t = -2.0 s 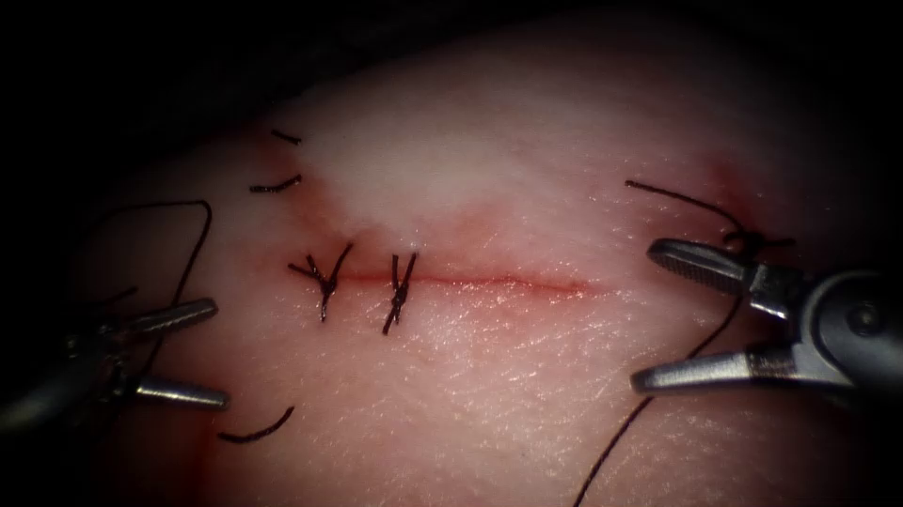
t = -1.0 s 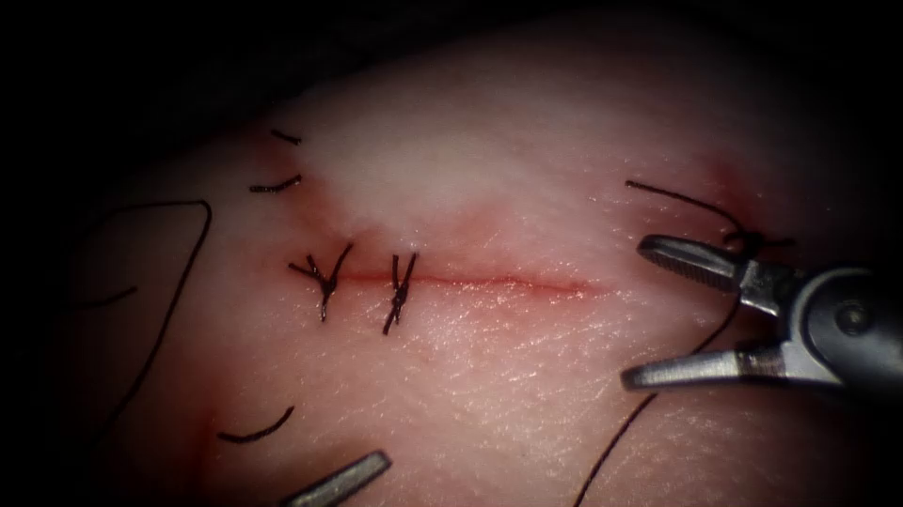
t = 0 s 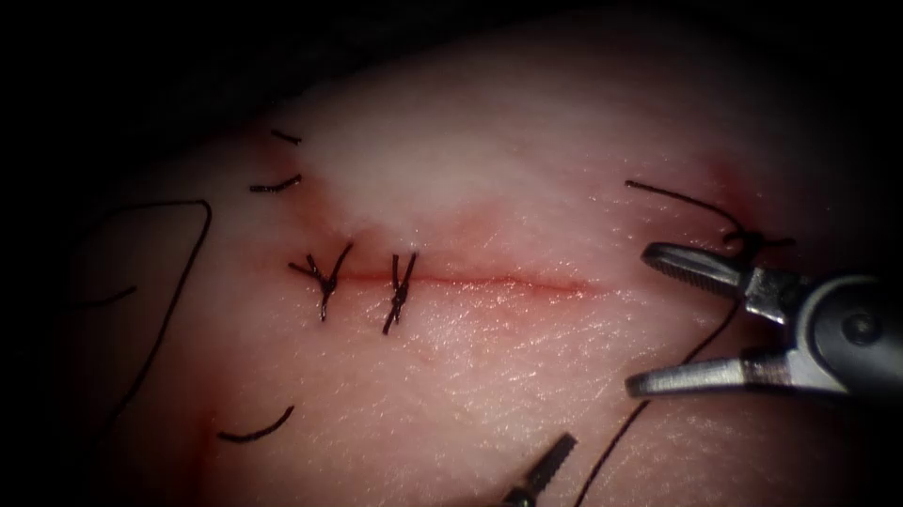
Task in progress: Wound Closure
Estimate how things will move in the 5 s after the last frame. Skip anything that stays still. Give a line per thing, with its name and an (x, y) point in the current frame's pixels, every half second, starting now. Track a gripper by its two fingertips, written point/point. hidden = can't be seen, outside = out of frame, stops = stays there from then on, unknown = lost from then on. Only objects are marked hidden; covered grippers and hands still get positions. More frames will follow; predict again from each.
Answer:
long black suture thread: (451, 366) (456, 366) (470, 315) (491, 260) (478, 220) (467, 206) stops
left gripper: (571, 438)/(621, 505) (601, 443)/(610, 466) (668, 224)/(666, 239) (727, 74)/(724, 89) (742, 23)/(739, 38) (732, 1)/(726, 63) (448, 84)/(442, 232) (203, 203)/(156, 358) (166, 244)/(125, 357) (175, 266)/(154, 328) (183, 287)/(183, 299)
right gripper: (645, 253)/(628, 384) (658, 265)/(640, 397) (692, 293)/(673, 422) (715, 320)/(694, 444) (705, 333)/(681, 461) (698, 332)/(671, 461) (676, 334)/(646, 461) (662, 333)/(633, 461) stops

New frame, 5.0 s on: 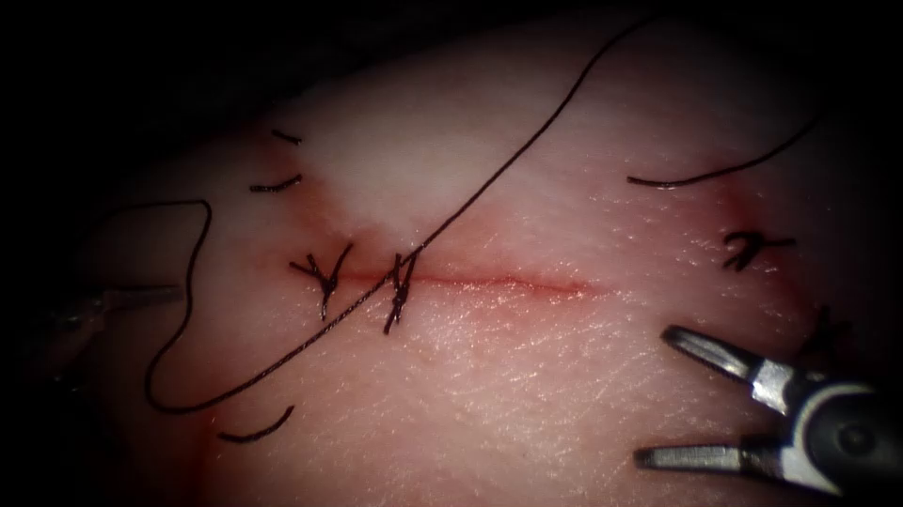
curved suture needle: hidden hidden hidden hidden hidden (301, 255) (313, 258) (322, 261) (322, 261) (317, 246) (308, 221)
long black suture thread: (466, 207) (463, 206) (463, 206) (543, 194) (577, 165) (610, 136) (636, 126) (645, 128) (645, 128) (637, 119) (623, 104)
left gripper: (183, 287)/(183, 299) (213, 377)/(206, 392) (289, 349)/(284, 368) (564, 261)/(557, 282) (661, 152)/(653, 206) (758, 43)/(749, 130) (658, 33)/(634, 165) (386, 132)/(332, 287) (267, 195)/(219, 335) (262, 223)/(239, 323) (252, 257)/(249, 308)
right gripper: (665, 334)/(635, 458) (666, 335)/(636, 459) (666, 337)/(638, 461) (657, 344)/(629, 465) (646, 352)/(619, 473) (635, 360)/(608, 481) (636, 367)/(608, 487) (628, 366)/(600, 485) (620, 368)/(592, 487) (608, 351)/(570, 468) (589, 315)/(535, 432)

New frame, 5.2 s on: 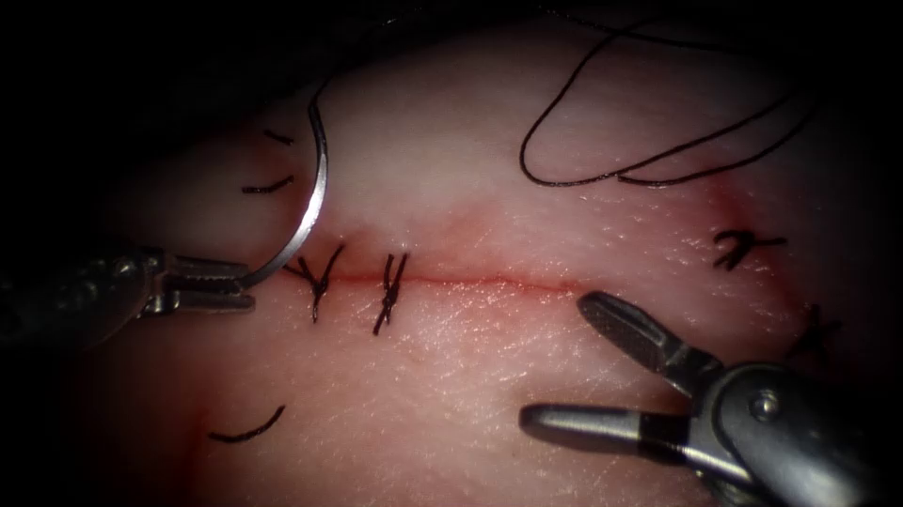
curved suture needle: (305, 211) (360, 245) (392, 275) (415, 297) (437, 305) (439, 289) (429, 265) (420, 241) (398, 273) (396, 296) (416, 293)
long black suture thread: (618, 99) (621, 99) (635, 99) (647, 107) (659, 117) (661, 117) (654, 111) (647, 104) (637, 103) (638, 108) (645, 109)
left gripper: (248, 270)/(253, 301) (309, 328)/(319, 358) (337, 345)/(347, 379) (327, 312)/(351, 459) (385, 244)/(385, 458) (440, 228)/(421, 396) (455, 243)/(441, 347) (471, 259)/(462, 298) (460, 291)/(452, 317) (461, 314)/(453, 338) (441, 300)/(433, 374)
right gripper: (581, 301)/(521, 417) (511, 159)/(425, 221) (427, 162)/(332, 223) (417, 223)/(370, 270) (435, 229)/(422, 268) (448, 225)/(430, 292) (459, 216)/(423, 321) (470, 206)/(417, 350) (495, 180)/(405, 310) (472, 167)/(381, 293) (456, 168)/(385, 267)

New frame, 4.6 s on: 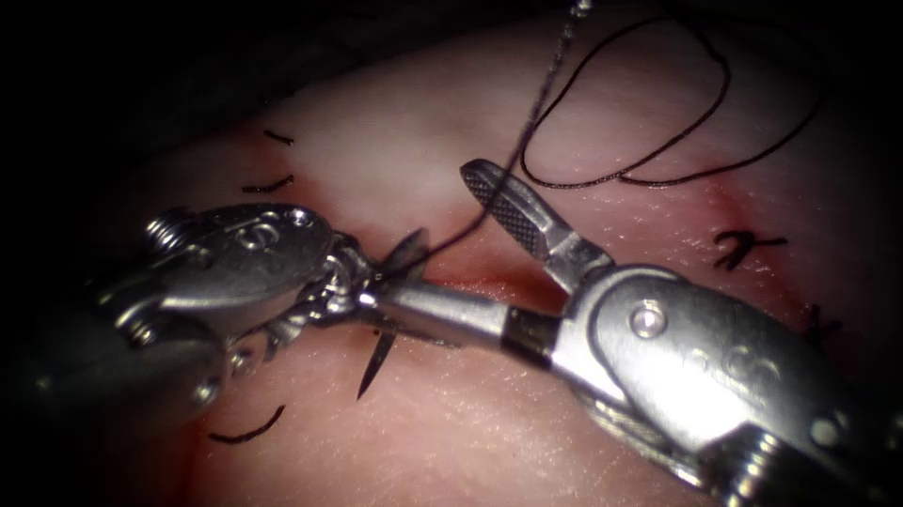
curved suture needle: (397, 299) (421, 291) (446, 283) (488, 244) (515, 193) (491, 201) (474, 189) (461, 190) (456, 233) (455, 292) (438, 319)
long black suture thread: (639, 108) (646, 109) (653, 110) (660, 105) (654, 98) (632, 100) (623, 99) (616, 100) (624, 123) (637, 162) (622, 179)
left gripper: (463, 317)/(454, 341) (435, 296)/(428, 383) (407, 275)/(401, 424) (391, 287)/(392, 445) (415, 329)/(422, 402) (461, 331)/(466, 345) (465, 331)/(470, 345) (465, 336)/(471, 351) (428, 358)/(436, 376) (360, 390)/(370, 413) (334, 390)/(343, 412)
right gripper: (464, 168)/(375, 293) (454, 168)/(388, 260) (445, 169)/(400, 227) (457, 142)/(433, 179) (470, 109)/(458, 146) (440, 131)/(433, 166) (425, 123)/(418, 159) (414, 126)/(407, 163) (410, 167)/(404, 202) (411, 223)/(405, 256) (398, 251)/(392, 281)

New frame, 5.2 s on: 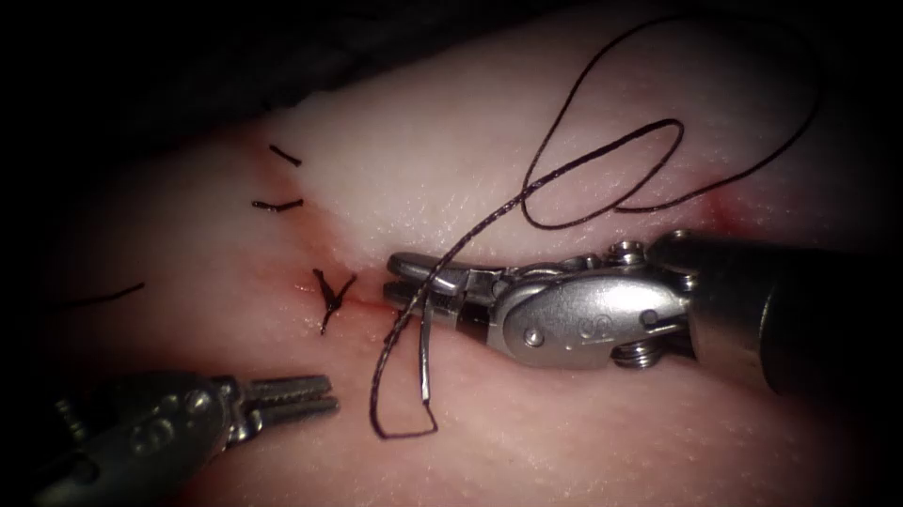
curved suture needle: (426, 330) (456, 339) (457, 324) (452, 311) (445, 296) (444, 302) (445, 322) (446, 342) (437, 341) (431, 333) (428, 325)
long black suture thread: (614, 183) (639, 194) (642, 184) (639, 177) (633, 167) (632, 171) (633, 185) (635, 200) (626, 196) (619, 190) (615, 184)
right gripper: (389, 262)/(384, 290) (419, 268)/(412, 296) (427, 251)/(417, 280) (428, 241)/(415, 268) (425, 231)/(411, 258) (425, 238)/(411, 265) (425, 256)/(412, 283) (425, 274)/(413, 302) (419, 270)/(407, 299) (417, 264)/(403, 292) (417, 260)/(402, 286)

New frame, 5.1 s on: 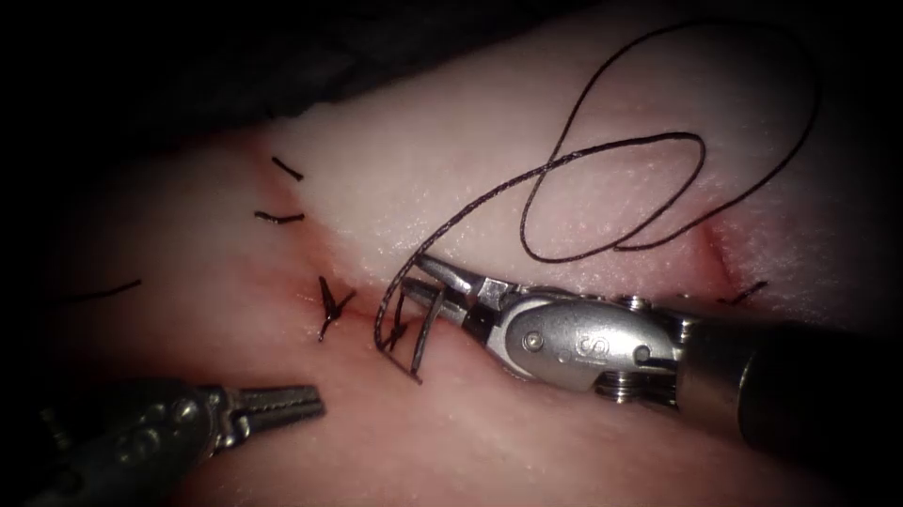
curved suture needle: (427, 324) (432, 326) (467, 327) (471, 352) (476, 338) (461, 315) (451, 301) (446, 297) (446, 297) (443, 290) (461, 290)
long black suture thread: (614, 183) (617, 184) (650, 186) (657, 230) (661, 218) (643, 198) (634, 183) (631, 176) (631, 173) (629, 163) (649, 149)
right gripper: (418, 259)/(402, 284) (418, 264)/(403, 290) (453, 266)/(439, 293) (487, 268)/(474, 355) (524, 283)/(502, 374) (526, 292)/(515, 384) (487, 266)/(485, 359) (451, 230)/(451, 325) (418, 215)/(422, 311) (391, 217)/(391, 268) (409, 225)/(408, 259)

